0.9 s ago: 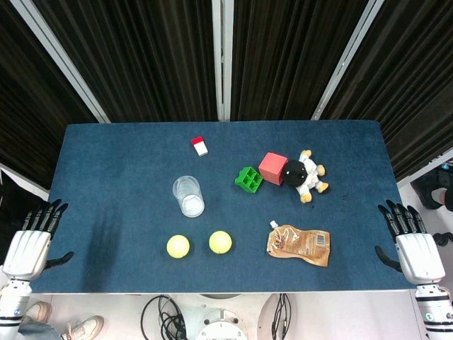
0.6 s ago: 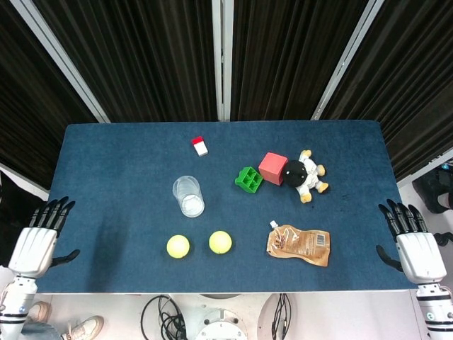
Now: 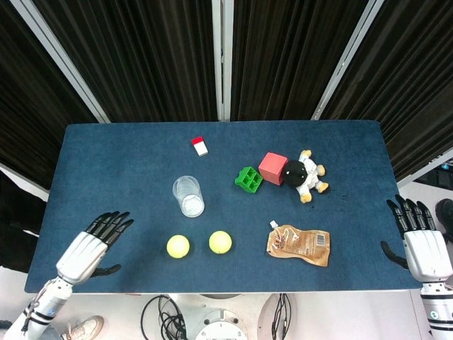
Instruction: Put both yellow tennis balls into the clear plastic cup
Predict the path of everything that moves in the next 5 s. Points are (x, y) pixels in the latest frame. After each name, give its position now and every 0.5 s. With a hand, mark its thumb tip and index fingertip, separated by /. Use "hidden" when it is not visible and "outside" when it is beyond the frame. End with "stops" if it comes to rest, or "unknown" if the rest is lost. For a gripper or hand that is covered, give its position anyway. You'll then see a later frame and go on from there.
yellow tennis ball: (178, 246) (178, 246) (178, 246) (175, 246) (165, 220) (179, 195) (192, 186) (189, 184) (190, 198) (191, 204) (191, 203)
left robot hand: (121, 266)/(133, 220) (160, 273)/(187, 235) (172, 265)/(197, 234) (169, 261)/(189, 236) (166, 233)/(176, 208) (184, 209)/(191, 183) (196, 200)/(204, 175) (190, 199)/(202, 171) (193, 209)/(210, 179) (206, 249)/(229, 226) (213, 254)/(234, 238)
right robot hand: (382, 242)/(387, 200) (394, 243)/(403, 201) (399, 242)/(411, 200) (398, 241)/(409, 200) (392, 242)/(400, 201) (392, 241)/(400, 200) (398, 240)/(408, 198) (401, 239)/(412, 198) (399, 239)/(409, 198) (401, 241)/(412, 200) (408, 242)/(420, 201)

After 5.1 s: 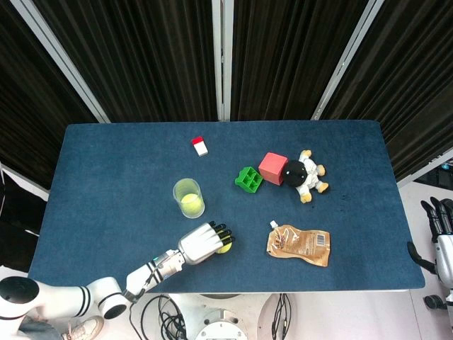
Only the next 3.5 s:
yellow tennis ball: (220, 242) (221, 241) (219, 233) (209, 208) (193, 187) (187, 190) (187, 197) (188, 196)
left robot hand: (214, 254)/(234, 239) (214, 252)/(235, 236) (215, 245)/(234, 226) (208, 221)/(223, 200) (193, 201)/(205, 178) (186, 199)/(201, 173) (164, 202)/(178, 169) (137, 207)/(141, 167)
right robot hand: (409, 242)/(421, 201) (412, 242)/(425, 201) (411, 242)/(424, 201) (408, 242)/(420, 201) (409, 241)/(421, 200) (410, 242)/(421, 200) (406, 244)/(416, 203) (401, 248)/(408, 206)

